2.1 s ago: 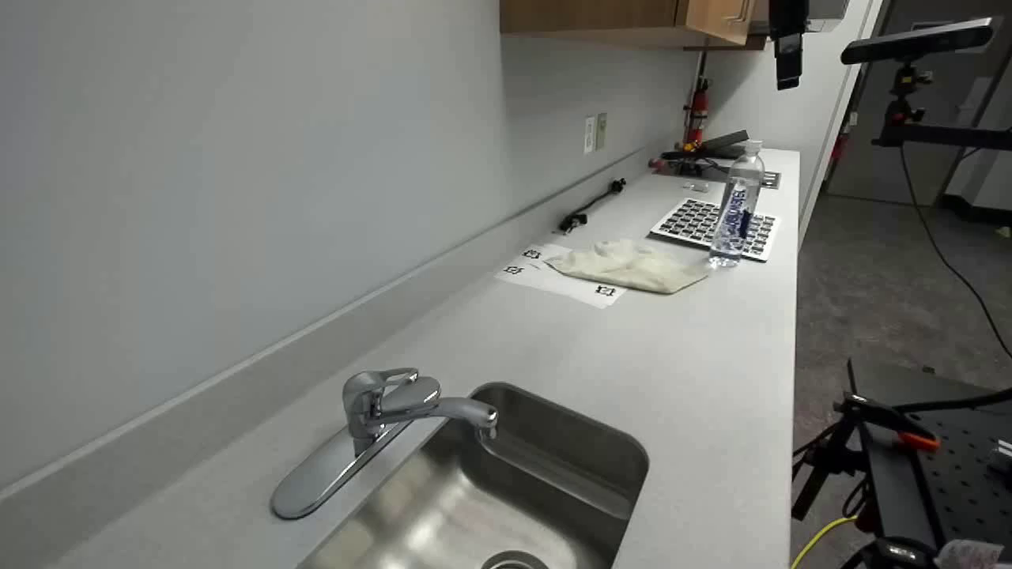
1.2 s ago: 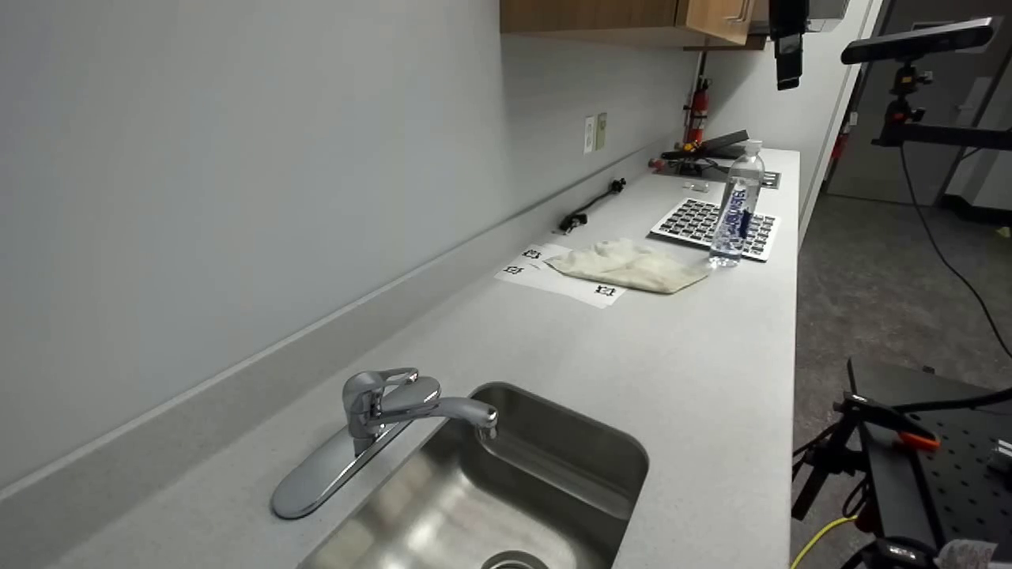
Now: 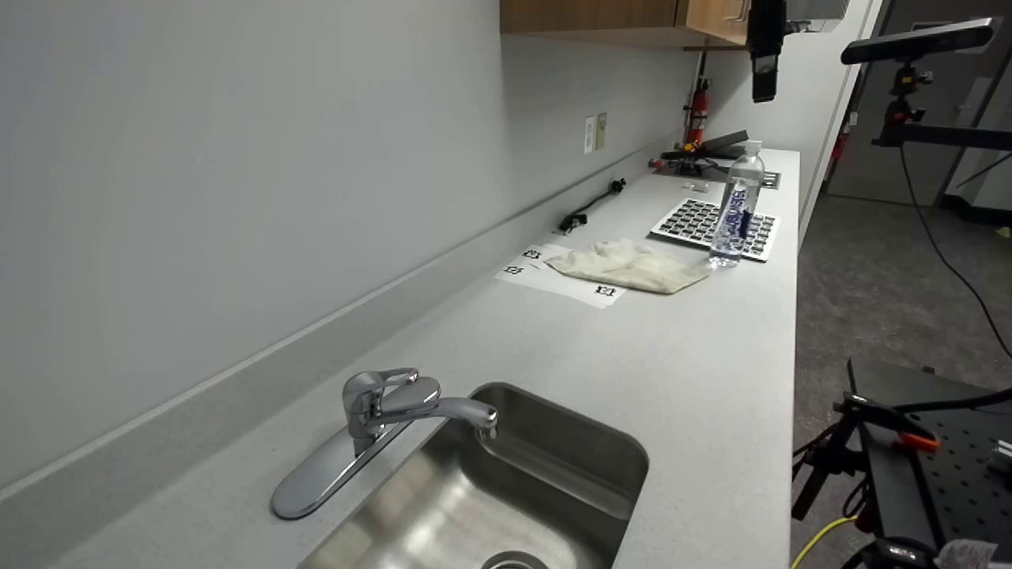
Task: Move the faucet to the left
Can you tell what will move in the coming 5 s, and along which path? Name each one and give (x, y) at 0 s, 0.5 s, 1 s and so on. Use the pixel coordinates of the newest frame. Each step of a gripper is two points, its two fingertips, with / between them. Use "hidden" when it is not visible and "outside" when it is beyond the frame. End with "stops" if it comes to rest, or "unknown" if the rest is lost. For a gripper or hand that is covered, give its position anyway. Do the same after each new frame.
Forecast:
gripper: (765, 103)/(764, 99) (715, 154)/(717, 168) (678, 202)/(684, 227) (674, 209)/(680, 236) (671, 209)/(677, 236) (627, 235)/(635, 265) (575, 266)/(579, 299) (542, 309)/(546, 346) (528, 320)/(531, 360) (524, 311)/(522, 346) (501, 336)/(495, 372)

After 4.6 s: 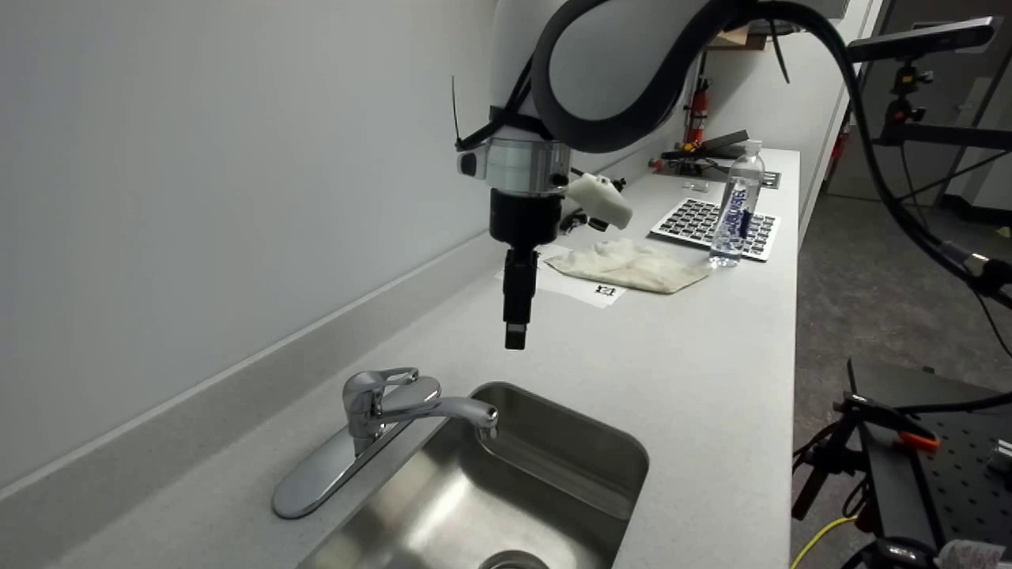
chrome faucet spout: (436, 411) (436, 411) (436, 411) (436, 411) (431, 415) (406, 437) (376, 457) (334, 465) (300, 465) (287, 461) (274, 456)
gripper: (519, 312)/(515, 346) (497, 342)/(491, 379) (469, 386)/(464, 412) (450, 410)/(449, 412) (448, 413)/(448, 414) (432, 432)/(432, 433) (406, 471)/(406, 471) (357, 486)/(357, 487) (321, 496)/(321, 497) (291, 506)/(291, 507) (261, 505)/(261, 506)

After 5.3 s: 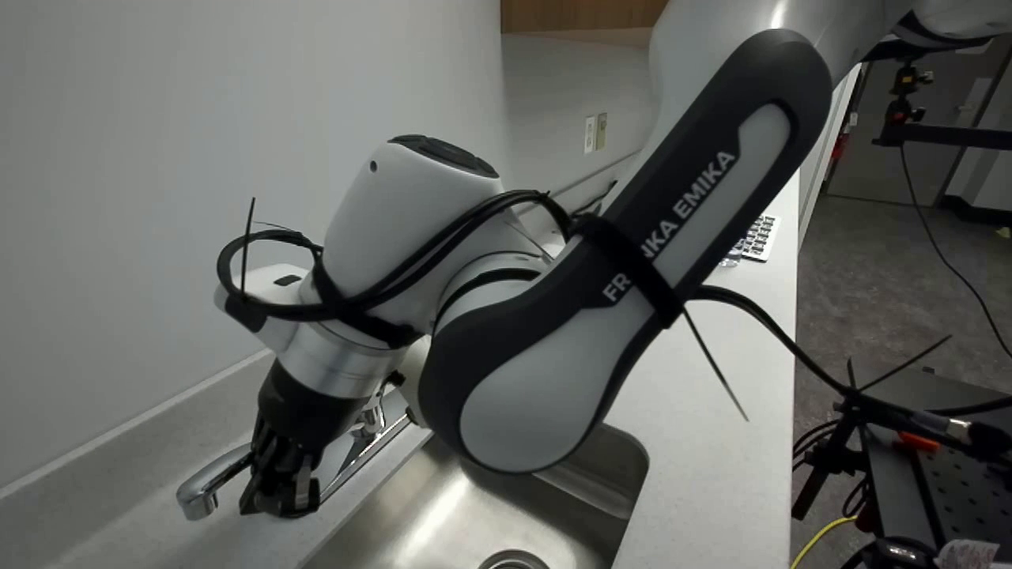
gripper: (251, 505)/(251, 506) (248, 505)/(248, 506) (282, 485)/(282, 486) (338, 486)/(337, 486) (395, 483)/(395, 484) (424, 410)/(424, 410) (464, 388)/(464, 388) (490, 381)/(490, 382) (489, 335)/(485, 355) (498, 300)/(488, 339) (497, 286)/(485, 326)

